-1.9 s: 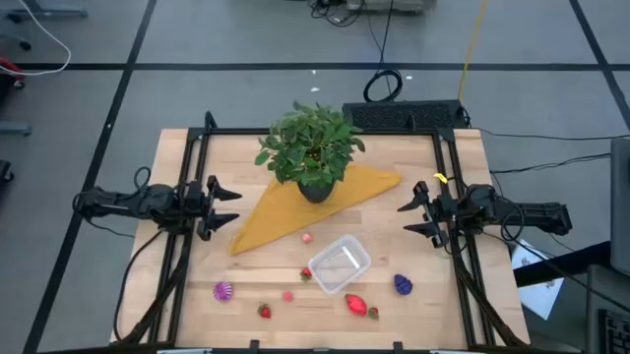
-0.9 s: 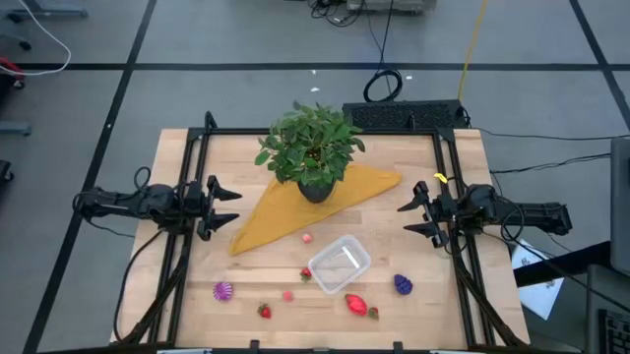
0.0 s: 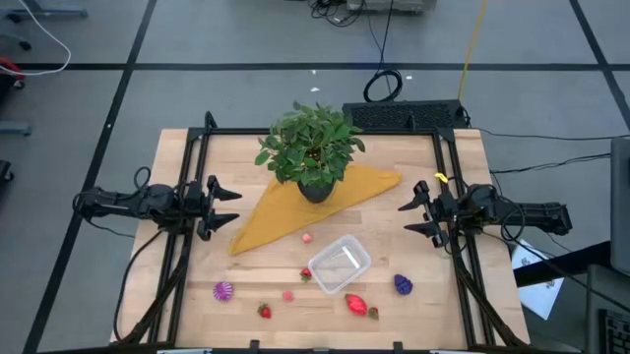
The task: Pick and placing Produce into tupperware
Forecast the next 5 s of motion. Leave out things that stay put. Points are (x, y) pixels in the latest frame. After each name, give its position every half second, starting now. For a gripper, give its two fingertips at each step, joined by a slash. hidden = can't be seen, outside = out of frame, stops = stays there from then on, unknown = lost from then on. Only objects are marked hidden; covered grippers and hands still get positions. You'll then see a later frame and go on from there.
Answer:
robot's left gripper: (243, 198)/(240, 217) (240, 190)/(238, 209) (227, 187)/(223, 208) (241, 218)/(243, 237) (264, 247)/(267, 266) (269, 244)/(275, 263) (270, 241)/(282, 254) (289, 247)/(300, 261) (298, 244)/(310, 256) (300, 244)/(312, 257) (301, 239)/(313, 252)
robot's right gripper: (401, 229)/(395, 213) (416, 220)/(409, 204) (426, 212)/(418, 192) (427, 160)/(428, 137) (424, 146)/(428, 123) (417, 146)/(422, 122) (426, 137)/(434, 112) (427, 137)/(433, 113) (422, 139)/(429, 114) (416, 140)/(423, 116) (416, 140)/(423, 116)

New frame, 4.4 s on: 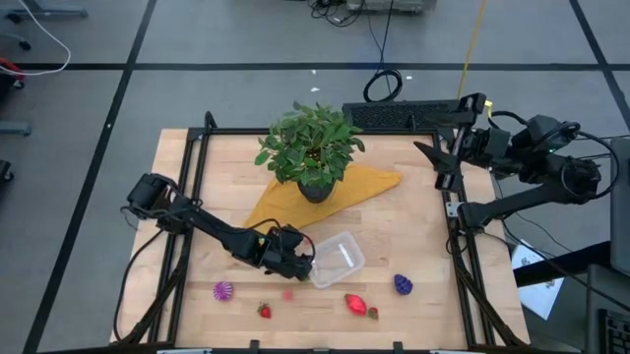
robot's right gripper: (416, 141)/(423, 116) (416, 140)/(423, 116) (415, 141)/(422, 117) (412, 143)/(419, 118) (406, 145)/(412, 121) stops

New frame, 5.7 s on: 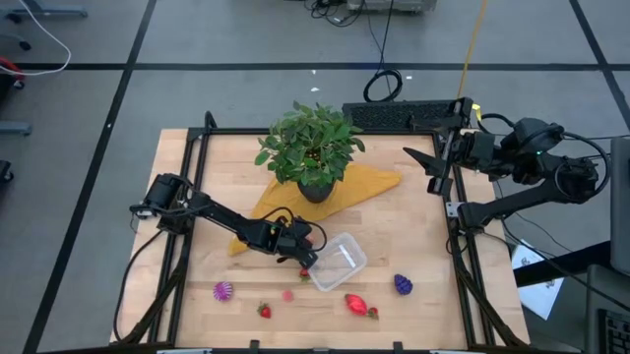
small pink fruit: (307, 240) (307, 240) (307, 238) (298, 240) (300, 260) (312, 280) (316, 277) hidden hidden hidden hidden
robot's left gripper: (306, 238)/(312, 245) (306, 238)/(311, 244) (306, 237)/(311, 243) (298, 233)/(303, 239) (303, 259)/(307, 266) (314, 280)/(315, 289) (317, 276)/(318, 286) (322, 273)/(326, 282) (320, 262)/(325, 269) stops
robot's right gripper: (405, 146)/(411, 122) (405, 147)/(410, 122) (405, 147)/(410, 122) (405, 147)/(410, 123) (406, 151)/(411, 126) (406, 152)/(411, 127) (408, 155)/(413, 130) (431, 147)/(436, 122) (429, 151)/(434, 126) stops

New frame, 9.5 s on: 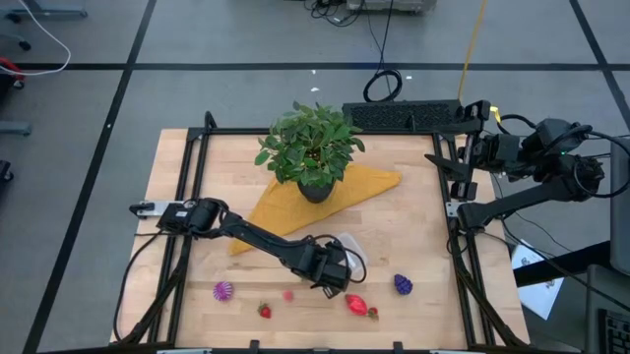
robot's left gripper: (323, 259)/(331, 273) (324, 260)/(331, 276) (289, 283)/(298, 299) (283, 292)/(292, 307) (278, 295)/(288, 310) (279, 294)/(288, 308) (280, 289)/(289, 302) stops
robot's right gripper: (426, 154)/(429, 129) (425, 154)/(429, 130) (423, 155)/(427, 130) (420, 156)/(424, 132) (420, 156)/(423, 132) (414, 158)/(417, 134) stops

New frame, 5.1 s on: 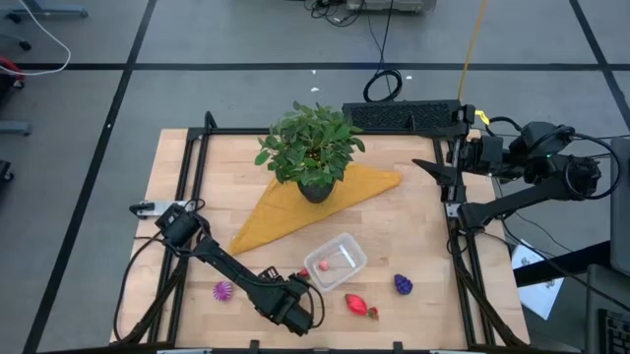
small pink fruit: hidden hidden hidden hidden hidden hidden hidden hidden (260, 291) (242, 299) hidden
robot's left gripper: (283, 290)/(292, 304) (285, 294)/(290, 302) (284, 293)/(290, 302) (285, 292)/(291, 302) (285, 292)/(291, 302) (285, 293)/(290, 301) (285, 292)/(290, 301) (287, 285)/(292, 294) (310, 264)/(315, 274) (280, 271)/(286, 281) (257, 288)/(264, 297)

